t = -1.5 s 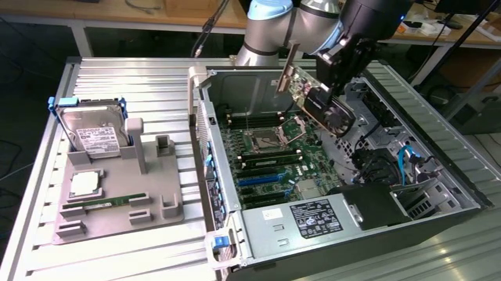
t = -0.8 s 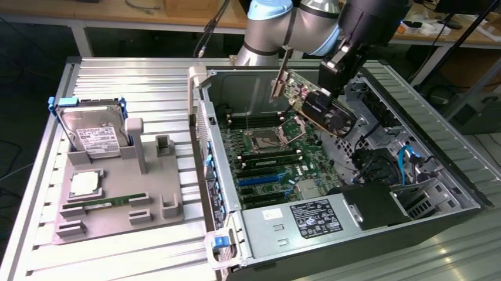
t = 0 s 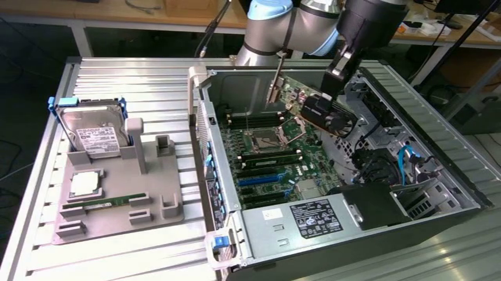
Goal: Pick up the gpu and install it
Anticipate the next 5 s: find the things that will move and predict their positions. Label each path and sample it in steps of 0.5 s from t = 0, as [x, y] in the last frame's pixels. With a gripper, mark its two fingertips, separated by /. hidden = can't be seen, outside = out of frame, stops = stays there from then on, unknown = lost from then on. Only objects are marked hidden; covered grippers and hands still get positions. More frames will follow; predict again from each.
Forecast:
graphics card: [313, 105] [312, 106] [312, 107] [311, 109] [311, 110] [311, 111] [311, 113] [310, 115] [308, 118] [306, 122] [304, 125]
gripper: [328, 100]/[324, 105] [327, 101]/[325, 106] [327, 100]/[325, 106] [327, 101]/[326, 107] [326, 101]/[327, 107] [326, 102]/[327, 108] [325, 103]/[327, 109] [324, 104]/[328, 110] [324, 105]/[328, 111] [322, 108]/[326, 114] [320, 112]/[324, 118]

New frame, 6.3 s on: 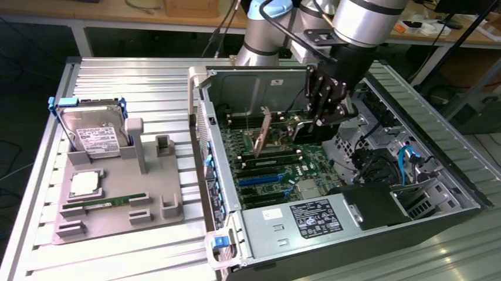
graphics card: [297, 132] [291, 136] [286, 140] [281, 143] [278, 145] [277, 148] [275, 152] [274, 154] [272, 156] [270, 158] [268, 160]
gripper: [311, 121]/[315, 127] [307, 124]/[310, 131] [300, 128]/[304, 135] [293, 131]/[296, 138] [290, 133]/[294, 140] [289, 137]/[292, 143] [289, 141]/[292, 148] [286, 144]/[289, 151] [282, 146]/[285, 153] [281, 150]/[284, 156] [279, 151]/[282, 158]

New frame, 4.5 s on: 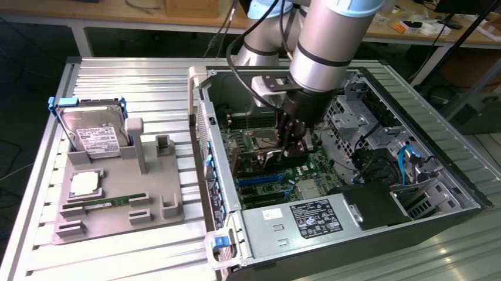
graphics card: [270, 158] [268, 160] [266, 162] [265, 164] [264, 165] stops
gripper: [281, 150]/[284, 156] [279, 151]/[282, 158] [277, 153]/[280, 160] [276, 155]/[279, 162] [274, 156]/[277, 163] [273, 157]/[276, 164] stops

